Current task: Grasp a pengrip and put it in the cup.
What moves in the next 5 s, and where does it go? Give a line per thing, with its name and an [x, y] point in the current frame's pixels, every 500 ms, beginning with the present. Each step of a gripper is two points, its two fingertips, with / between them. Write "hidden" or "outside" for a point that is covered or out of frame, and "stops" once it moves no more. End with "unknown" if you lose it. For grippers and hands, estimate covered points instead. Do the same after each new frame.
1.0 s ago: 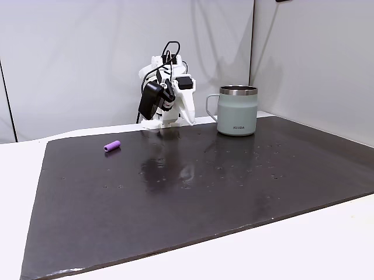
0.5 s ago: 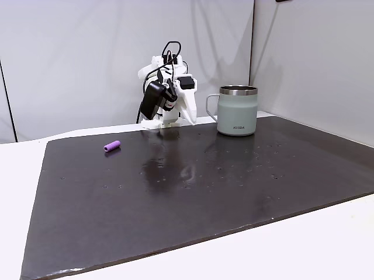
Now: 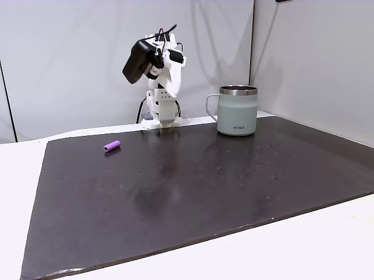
purple pen grip: [112, 146] [112, 146] [112, 146] [112, 146] [112, 146] [112, 146] [112, 146] [110, 145] [125, 129] [152, 102] [179, 75]
white robot gripper: [174, 96]/[176, 97] [157, 65]/[158, 66] [132, 69]/[135, 68] [110, 87]/[117, 88] [105, 109]/[116, 112] [102, 127]/[114, 131] [102, 140]/[112, 146] [104, 146]/[112, 151] [121, 130]/[127, 133] [149, 102]/[154, 104] [177, 74]/[180, 74]

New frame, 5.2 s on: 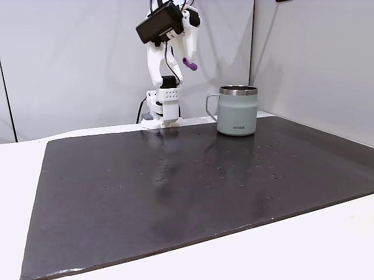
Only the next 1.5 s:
purple pen grip: [190, 64] [218, 63] [237, 64] hidden
white robot gripper: [188, 62]/[191, 62] [215, 63]/[220, 62] [235, 65]/[241, 63] [233, 66]/[253, 60]

